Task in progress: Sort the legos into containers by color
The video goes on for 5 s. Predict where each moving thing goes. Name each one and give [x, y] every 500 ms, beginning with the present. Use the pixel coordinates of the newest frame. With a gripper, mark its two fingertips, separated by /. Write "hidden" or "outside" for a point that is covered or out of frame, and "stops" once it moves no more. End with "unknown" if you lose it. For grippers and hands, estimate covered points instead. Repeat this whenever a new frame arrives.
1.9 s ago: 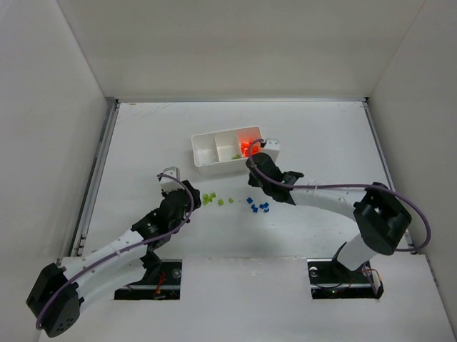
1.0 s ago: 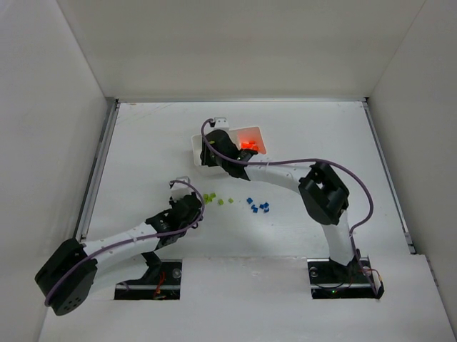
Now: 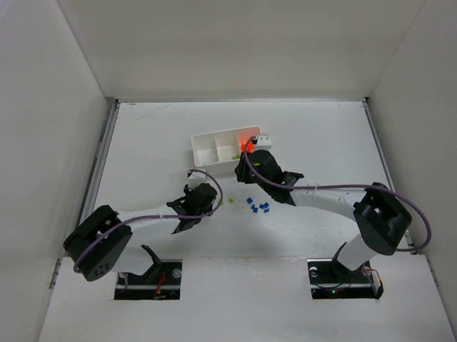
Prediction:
blue lego: [266, 209] [266, 209] [266, 209] [266, 209] hidden hidden hidden hidden [207, 154] [207, 154] hidden
robot's left gripper: [199, 200]/[207, 200] [203, 196]/[207, 196] [222, 154]/[228, 153] [226, 154]/[236, 154] [213, 170]/[224, 169] [196, 184]/[205, 183] [189, 195]/[198, 193] [196, 204]/[204, 203] [211, 207]/[220, 207] [219, 200]/[225, 200] [223, 177]/[229, 176]
robot's right gripper: [236, 169]/[242, 169] [253, 174]/[259, 174] [269, 189]/[275, 189] [268, 211]/[275, 211] [263, 208]/[267, 208] [258, 198]/[261, 198] [212, 153]/[214, 153] [203, 151]/[211, 150] [227, 162]/[234, 162] [249, 181]/[255, 180] [264, 187]/[271, 187]

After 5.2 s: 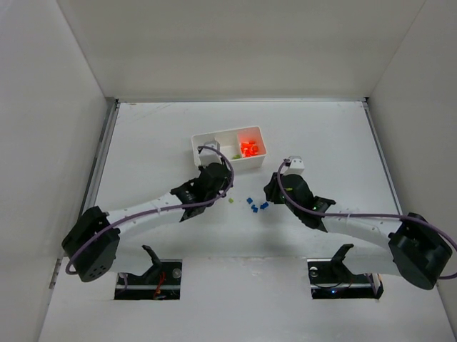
blue lego: [255, 210] [255, 210] [255, 210] hidden hidden [204, 152] [205, 162] [205, 162] [205, 162] hidden hidden
blue lego: [262, 207] [262, 207] hidden [258, 202] hidden hidden [206, 157] [206, 157] [206, 157] hidden hidden
robot's left gripper: [224, 172]/[229, 172] [226, 151]/[235, 150] [222, 162]/[232, 161] [206, 181]/[217, 180] [193, 190]/[203, 188] [186, 195]/[196, 192] [190, 199]/[200, 197] [204, 199]/[213, 199] [210, 198]/[215, 198] [215, 176]/[220, 175] [222, 151]/[230, 150]
robot's right gripper: [265, 187]/[271, 187] [266, 200]/[273, 201] [258, 209]/[266, 209] [260, 205]/[263, 205] [228, 168]/[231, 167] [207, 150]/[212, 149] [215, 153]/[219, 152] [242, 169]/[247, 168] [260, 175]/[266, 175] [266, 178]/[271, 178] [265, 195]/[273, 195]

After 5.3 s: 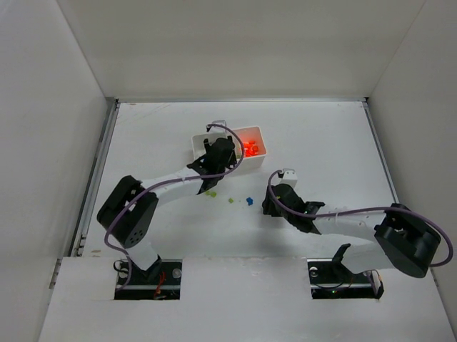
green lego: [214, 194] [214, 194] [214, 194] [214, 194] [214, 194] hidden hidden hidden hidden hidden [232, 145]
robot's left gripper: [220, 152]/[231, 151] [199, 178]/[210, 176] [194, 187]/[205, 185] [190, 191]/[201, 188] [193, 194]/[203, 191] [202, 199]/[211, 198] [212, 194]/[217, 193] [220, 176]/[225, 175] [224, 149]/[233, 147] [214, 158]/[224, 156] [195, 176]/[205, 173]
robot's right gripper: [263, 204]/[272, 204] [259, 201]/[265, 201] [262, 201]/[264, 201] [240, 178]/[242, 178] [204, 151]/[210, 150] [216, 149]/[224, 148] [241, 175]/[248, 174] [262, 193]/[269, 192] [261, 194]/[269, 193] [248, 205]/[257, 203] [245, 201]/[248, 200]

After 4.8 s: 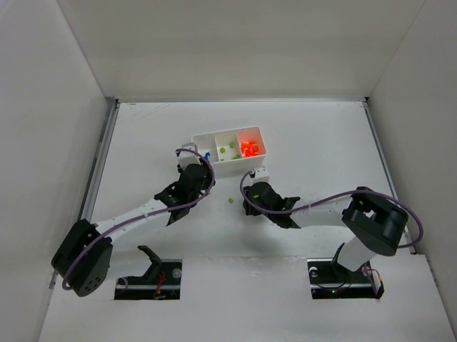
robot's left gripper: [201, 172]/[211, 170] [188, 182]/[197, 179] [183, 192]/[192, 189] [189, 198]/[198, 195] [196, 200]/[206, 198] [204, 194]/[210, 193] [216, 184]/[218, 184] [218, 176]/[225, 176] [208, 186]/[217, 185] [213, 186]/[217, 185] [225, 152]/[230, 151]
robot's right gripper: [244, 204]/[251, 202] [247, 204]/[250, 203] [204, 162]/[207, 161] [200, 151]/[204, 149] [211, 156]/[216, 154] [243, 179]/[249, 178] [257, 204]/[263, 204] stops

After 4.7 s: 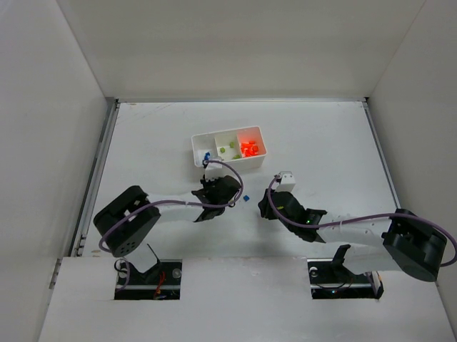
robot's left gripper: [215, 187]/[219, 186] [223, 149]/[230, 148] [208, 161]/[219, 158] [193, 177]/[203, 175] [192, 189]/[202, 187] [198, 201]/[208, 199] [203, 206]/[213, 205] [221, 203]/[231, 205] [229, 197]/[235, 199] [227, 198]/[232, 199] [226, 149]/[232, 148]
robot's right gripper: [259, 203]/[265, 203] [258, 204]/[265, 203] [248, 203]/[256, 201] [246, 198]/[251, 197] [245, 191]/[247, 190] [203, 151]/[207, 150] [210, 151]/[216, 150] [249, 180]/[255, 179] [262, 191]/[267, 191] [263, 190]/[270, 189] [263, 195]/[269, 195]

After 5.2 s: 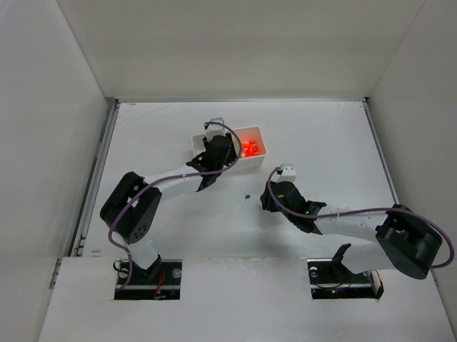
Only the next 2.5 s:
blue lego: [247, 197] [247, 197] hidden hidden hidden [202, 152]
robot's left gripper: [222, 149]/[233, 148] [197, 157]/[212, 154] [174, 187]/[188, 182] [173, 197]/[186, 189] [173, 200]/[186, 192] [174, 198]/[189, 188]
robot's right gripper: [261, 197]/[268, 197] [248, 200]/[256, 199] [247, 194]/[250, 194] [219, 159]/[221, 158] [205, 151]/[215, 149] [258, 153]/[281, 153]

